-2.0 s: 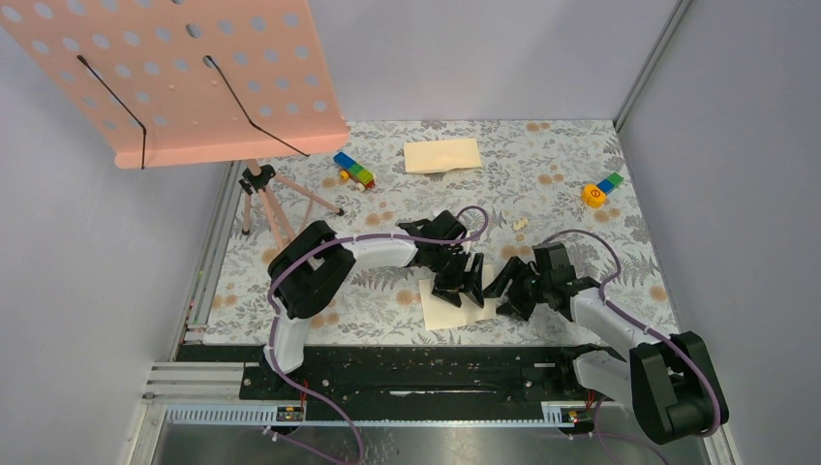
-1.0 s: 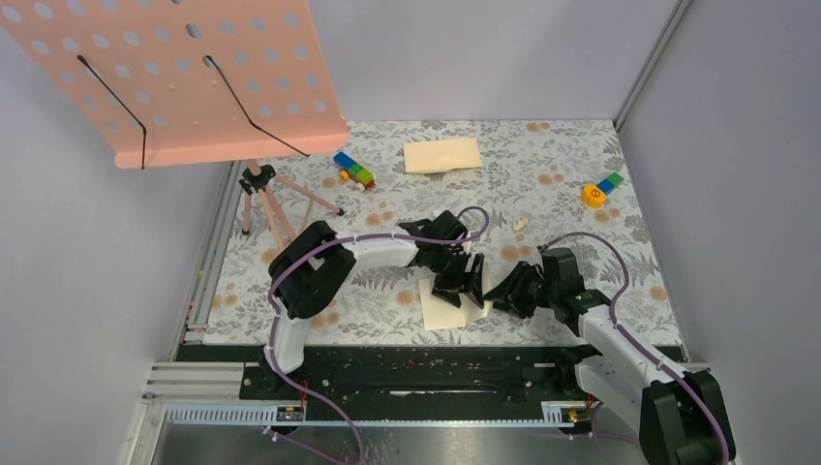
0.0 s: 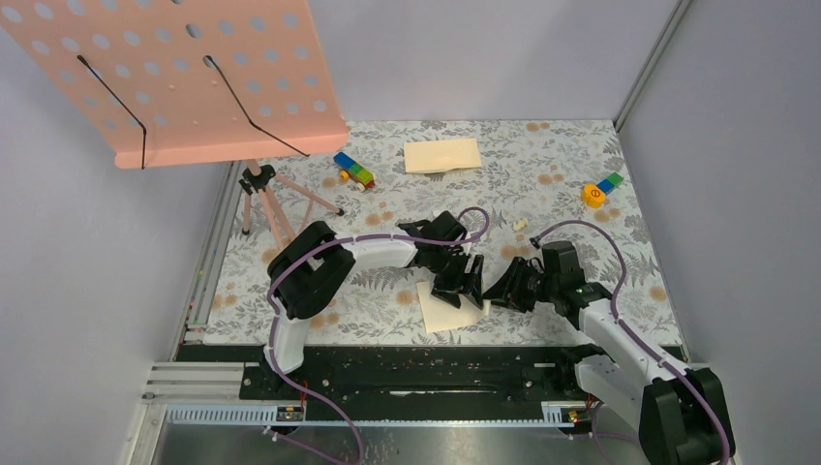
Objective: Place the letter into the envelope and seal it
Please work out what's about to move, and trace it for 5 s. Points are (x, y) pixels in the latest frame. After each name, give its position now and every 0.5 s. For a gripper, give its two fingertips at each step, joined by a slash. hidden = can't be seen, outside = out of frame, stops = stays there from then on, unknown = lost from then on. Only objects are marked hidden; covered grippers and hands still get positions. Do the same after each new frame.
cream letter sheet: (455, 298) (457, 298) (456, 298) (458, 301) (464, 304) (467, 308) (464, 313) (458, 314) stops
robot's left gripper: (460, 306)/(482, 307) (460, 306)/(481, 307) (460, 306)/(481, 307) (445, 315)/(466, 318) (431, 310)/(447, 310) (430, 306)/(435, 306) (435, 306)/(439, 306) (436, 306)/(440, 306) (436, 306)/(440, 306) (435, 305)/(439, 306) (423, 297)/(428, 297)
robot's right gripper: (483, 295)/(490, 300) (480, 289)/(493, 297) (485, 290)/(486, 291) (495, 293)/(495, 293) (502, 302)/(502, 302) (503, 302)/(503, 302) (494, 303)/(494, 303) (468, 307)/(468, 307) (449, 303)/(449, 303) (443, 308)/(443, 308) (442, 312)/(442, 312)

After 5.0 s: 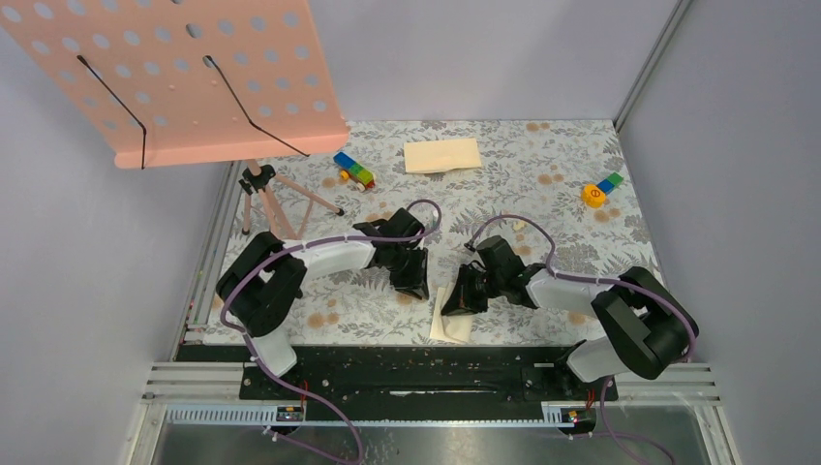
robot's left gripper: (423, 297)/(428, 297) (427, 301)/(432, 301) (435, 302)/(440, 302) (435, 302)/(440, 301) (433, 301)/(438, 301) (425, 304)/(430, 304) (437, 302)/(442, 301) stops
robot's right gripper: (442, 312)/(442, 312) (442, 314)/(442, 314) (439, 316)/(439, 316) (436, 317)/(436, 317) (428, 314)/(437, 318) (435, 316)/(436, 316) (436, 317)/(436, 317) (437, 317)/(437, 317) (454, 296)/(455, 297) (479, 315)/(479, 315) (474, 308)/(474, 308)

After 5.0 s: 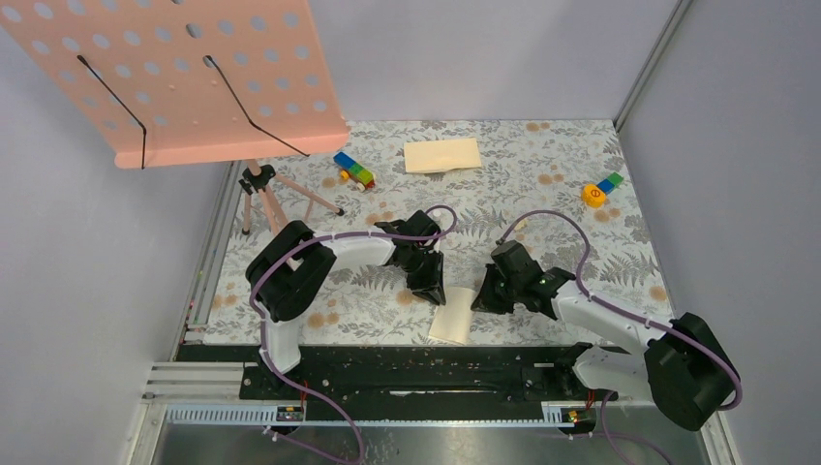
robot's left gripper: (439, 303)/(444, 302) (439, 303)/(444, 302) (428, 297)/(439, 297) (443, 329)/(444, 329) (443, 330)/(444, 330) (443, 329)/(443, 329) (442, 326)/(443, 326) (442, 321)/(443, 321) (439, 318)/(440, 318) stops
robot's right gripper: (473, 306)/(473, 306) (468, 310)/(468, 310) (462, 310)/(462, 310) (461, 309)/(461, 309) (465, 321)/(465, 321) (468, 328)/(468, 328) (463, 322)/(463, 322) (471, 293)/(471, 293) (467, 291)/(467, 291) (466, 321)/(466, 321) (467, 322)/(467, 322)

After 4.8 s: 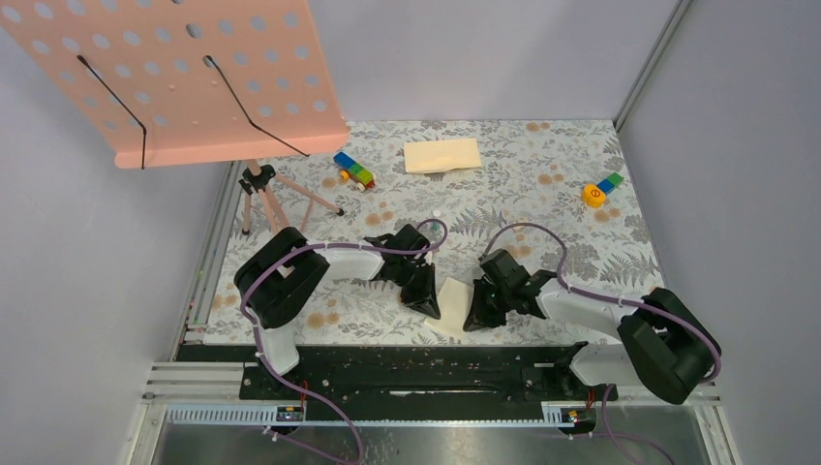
robot's left gripper: (438, 315)/(439, 315) (437, 315)/(438, 315) (437, 315)/(438, 315) (432, 313)/(433, 313) (431, 311)/(432, 311) (430, 291)/(431, 291) (430, 264)/(432, 265) (438, 248)/(440, 248) (420, 272)/(423, 273) (403, 298)/(411, 301) (401, 298)/(410, 302)
robot's right gripper: (465, 327)/(465, 327) (475, 301)/(475, 301) (469, 292)/(469, 292) (465, 303)/(465, 303) (454, 320)/(454, 320) (464, 312)/(464, 312) (463, 274)/(469, 276) (482, 244)/(487, 247) (464, 182)/(475, 193) (453, 166)/(462, 182) (447, 159)/(453, 175)

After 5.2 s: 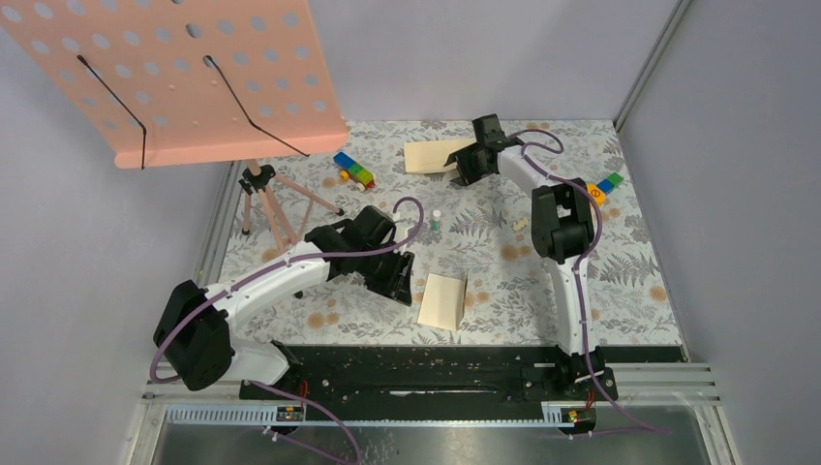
cream letter sheet: (445, 301) (448, 299) (453, 300) (459, 303) stops
tan envelope: (441, 157) (439, 144) (471, 173) (477, 214) (475, 227) (474, 235) stops
robot's left gripper: (401, 298)/(410, 302) (401, 297)/(410, 301) (409, 286)/(418, 290) (417, 283)/(425, 289) (396, 291)/(416, 297) (390, 284)/(416, 295) (403, 283)/(412, 288) (390, 262)/(394, 263) (385, 249)/(393, 251) (379, 254)/(397, 257) (412, 275)/(424, 280)
robot's right gripper: (448, 166)/(453, 180) (451, 150)/(451, 150) (500, 162)/(500, 162) (496, 224)/(496, 224) (497, 229)/(516, 236) (500, 240)/(518, 249) (498, 239)/(516, 248) (499, 238)/(517, 247) (503, 266)/(521, 275) (503, 278)/(521, 288) (496, 290)/(512, 303)

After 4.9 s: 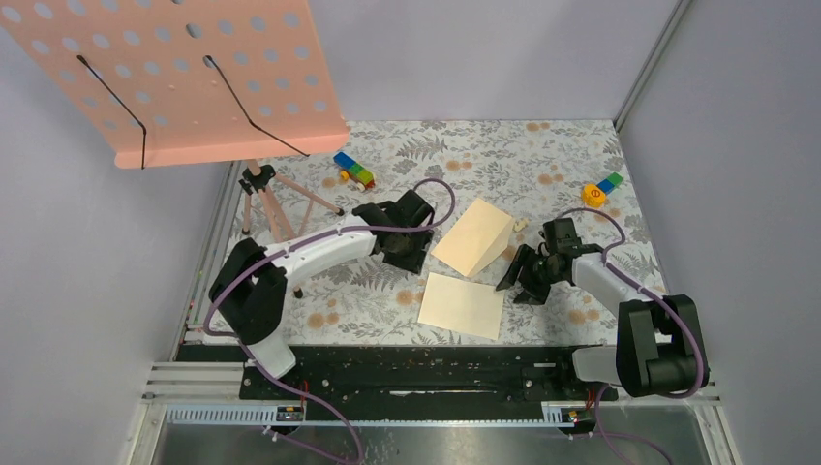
robot's left gripper: (407, 268)/(420, 273) (436, 299)/(444, 301) stops
robot's right gripper: (497, 287)/(514, 299) (489, 290)/(502, 302) (487, 286)/(494, 293) (483, 287)/(492, 296) (473, 283)/(483, 292) (449, 277)/(456, 283) (465, 260)/(475, 263) (504, 310)/(523, 329) (490, 297)/(504, 313) (476, 281)/(486, 294) (458, 287)/(463, 293)

